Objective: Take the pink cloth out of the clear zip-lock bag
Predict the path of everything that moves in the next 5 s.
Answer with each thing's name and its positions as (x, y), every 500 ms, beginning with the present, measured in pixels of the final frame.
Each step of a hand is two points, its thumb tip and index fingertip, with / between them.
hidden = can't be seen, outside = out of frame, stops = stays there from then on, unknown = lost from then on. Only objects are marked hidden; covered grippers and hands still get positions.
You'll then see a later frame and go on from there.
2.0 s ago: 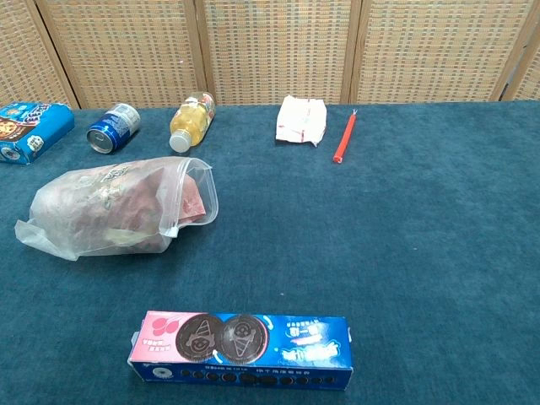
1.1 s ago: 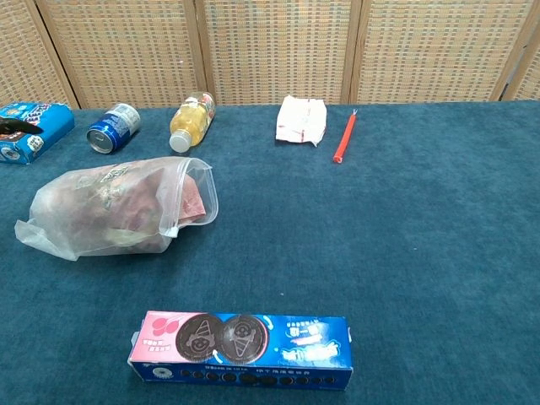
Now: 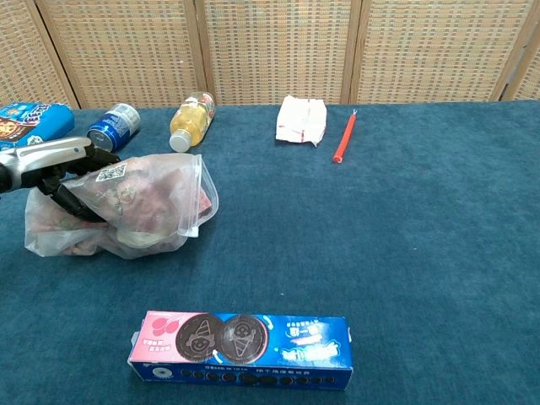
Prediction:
clear zip-lock bag: (122, 205) (173, 105) (277, 84) (295, 86) (327, 73) (346, 66) (349, 60) (350, 57) (343, 60) (348, 63) (347, 68)
pink floral cloth: (121, 208) (172, 111) (273, 89) (292, 90) (322, 78) (339, 71) (344, 65) (347, 61) (345, 62) (349, 65) (348, 69)
left robot hand: (105, 221)/(137, 175) (141, 132)/(167, 74) (243, 110)/(262, 49) (262, 112)/(278, 53) (289, 100)/(306, 38) (305, 92)/(321, 30) (311, 86)/(327, 24) (316, 82)/(331, 21) (313, 83)/(329, 21) (302, 87)/(322, 22) (290, 91)/(310, 19)
right robot hand: outside outside outside (538, 72)/(514, 22) (498, 58)/(465, 10) (469, 40)/(443, 0) (432, 47)/(411, 3) (413, 50)/(396, 3) (393, 60)/(376, 7) (402, 39)/(373, 2) (398, 32)/(366, 0)

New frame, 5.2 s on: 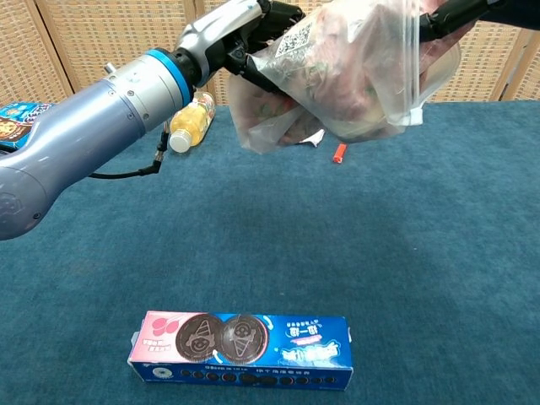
clear zip-lock bag: (344, 70) (349, 75) (389, 115) (400, 170) (354, 185) (295, 185) (257, 182) (294, 190) (312, 193) (318, 192) (324, 191)
pink floral cloth: (346, 70) (351, 74) (385, 110) (395, 161) (352, 174) (292, 172) (255, 172) (292, 182) (309, 186) (315, 185) (320, 184)
left robot hand: (285, 93)/(305, 17) (285, 101)/(310, 2) (246, 127)/(270, 32) (178, 168)/(216, 83) (139, 193)/(184, 112) (112, 181)/(156, 98) (93, 185)/(139, 103) (114, 212)/(167, 132) (161, 237)/(211, 157) (199, 244)/(242, 170) (225, 242)/(262, 178)
right robot hand: (394, 34)/(363, 0) (397, 35)/(365, 0) (396, 46)/(363, 5) (375, 77)/(341, 25) (323, 94)/(294, 46) (257, 93)/(241, 47) (229, 92)/(225, 56) (294, 111)/(278, 74) (323, 117)/(300, 81) (331, 117)/(307, 81) (337, 114)/(311, 80)

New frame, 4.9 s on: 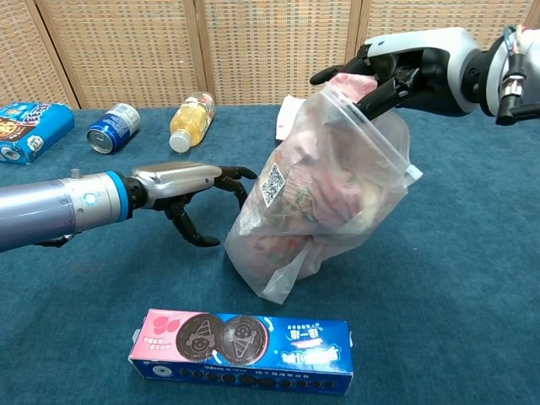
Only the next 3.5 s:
clear zip-lock bag: (323, 192) (328, 191) (327, 190) (306, 181) (275, 168) (139, 159) (40, 163) (34, 179)
pink floral cloth: (319, 184) (323, 183) (323, 182) (315, 169) (302, 150) (359, 153) (416, 184) (408, 191)
left robot hand: (220, 242)/(257, 176) (237, 247)/(274, 184) (241, 246)/(280, 188) (215, 220)/(253, 165) (170, 182)/(207, 127) (100, 155)/(139, 100) outside outside
right robot hand: (336, 116)/(310, 81) (337, 113)/(310, 79) (338, 113)/(311, 79) (348, 106)/(326, 75) (365, 95)/(351, 67) (424, 98)/(414, 69) (484, 105)/(472, 49) (504, 113)/(483, 18)

